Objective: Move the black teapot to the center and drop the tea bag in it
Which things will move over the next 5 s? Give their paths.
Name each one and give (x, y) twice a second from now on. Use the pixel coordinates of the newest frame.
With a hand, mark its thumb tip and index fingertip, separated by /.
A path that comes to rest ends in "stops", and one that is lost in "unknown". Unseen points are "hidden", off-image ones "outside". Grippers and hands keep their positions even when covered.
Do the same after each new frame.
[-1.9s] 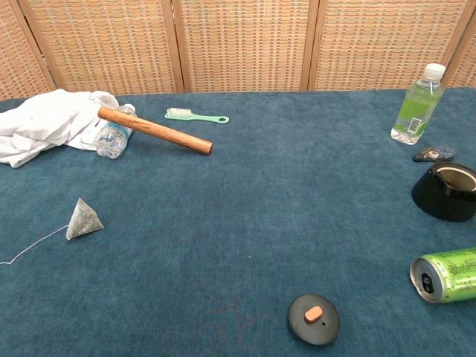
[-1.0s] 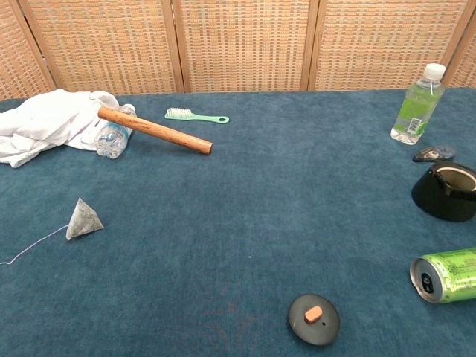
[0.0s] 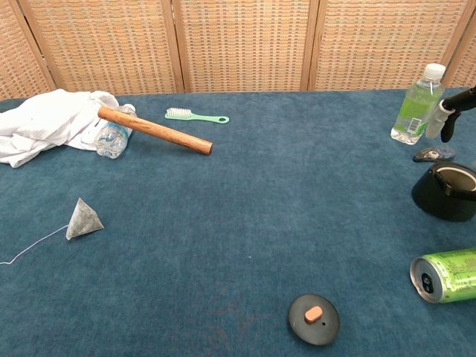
black teapot: (448, 192) (448, 192) (448, 192) (448, 192) (451, 193) (460, 192) (463, 191) (463, 191) (463, 192) (466, 196) (468, 202)
right robot hand: (475, 164)/(431, 136) (475, 180)/(436, 158) (466, 187)/(429, 170) (453, 196)/(416, 181) (470, 204)/(433, 189) (475, 209)/(462, 193) outside outside outside outside outside

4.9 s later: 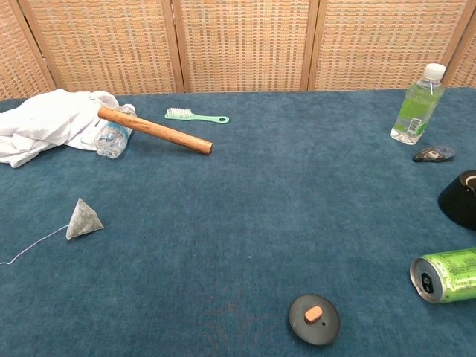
black teapot: (470, 201) (459, 207) (435, 205) (384, 197) (331, 193) (289, 185) (276, 192) (273, 194) (270, 199) (274, 202) (277, 206)
green drink can: (448, 276) (448, 276) (450, 282) (451, 286) stops
right robot hand: outside (475, 177)/(475, 164) (460, 174)/(461, 165) (414, 167)/(416, 161) (353, 159)/(354, 154) (309, 154)/(310, 150) (291, 161)/(292, 156) (287, 164)/(287, 159) (291, 175)/(286, 164) (297, 175)/(260, 157) (318, 190)/(263, 143)

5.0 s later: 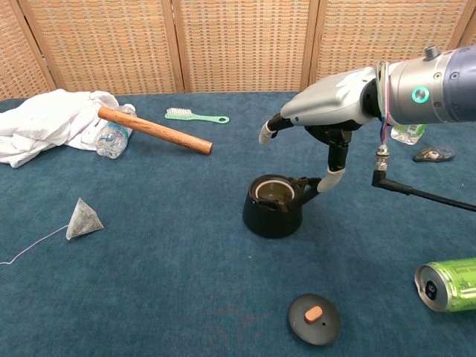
right robot hand: (318, 190)/(263, 143) (350, 177)/(292, 135) (395, 154)/(351, 118) (461, 146)/(436, 109) outside outside outside outside outside outside outside

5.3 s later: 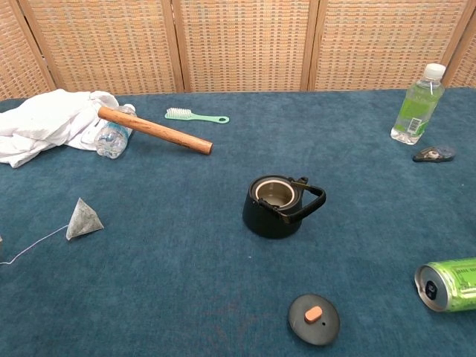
pyramid tea bag: (83, 221) (83, 221) (83, 221) (83, 221) (83, 221) (83, 221) (83, 221) (83, 221) (83, 219) (67, 210) (82, 189)
left robot hand: outside (0, 272)/(1, 267) (0, 273)/(1, 267) (0, 273)/(1, 268) (0, 273)/(1, 268) (0, 273)/(0, 269) (0, 271)/(0, 264) outside outside (15, 126)/(17, 120) (64, 71)/(69, 67)

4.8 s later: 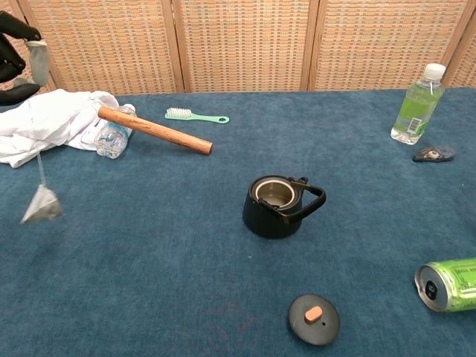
pyramid tea bag: (42, 206) (142, 164) (193, 162) (225, 166) (247, 175) (260, 185) (272, 190) (273, 195) stops
left robot hand: (36, 87)/(42, 83) (106, 47)/(109, 43) (178, 39)/(182, 36) (223, 45)/(228, 42) (260, 60)/(264, 57) (277, 79)/(281, 76) (282, 97)/(286, 94) (254, 134)/(259, 131) (224, 162)/(228, 160) (200, 178)/(209, 174) (198, 178)/(222, 173)

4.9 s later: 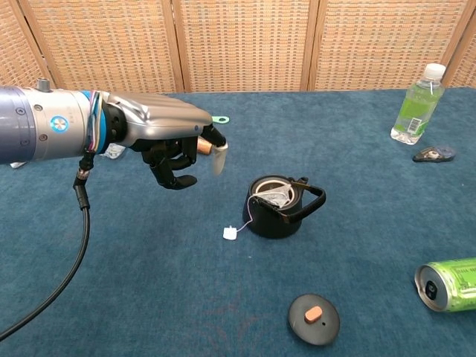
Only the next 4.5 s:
pyramid tea bag: (274, 195) (274, 195) (274, 195) (273, 197) (272, 201) stops
left robot hand: (195, 180)/(217, 173) (212, 168)/(239, 173) (234, 167)/(260, 180) (249, 180)/(272, 193) (250, 188)/(272, 200) (230, 154)/(263, 156) (158, 112)/(202, 101) (39, 91)/(91, 67) outside outside

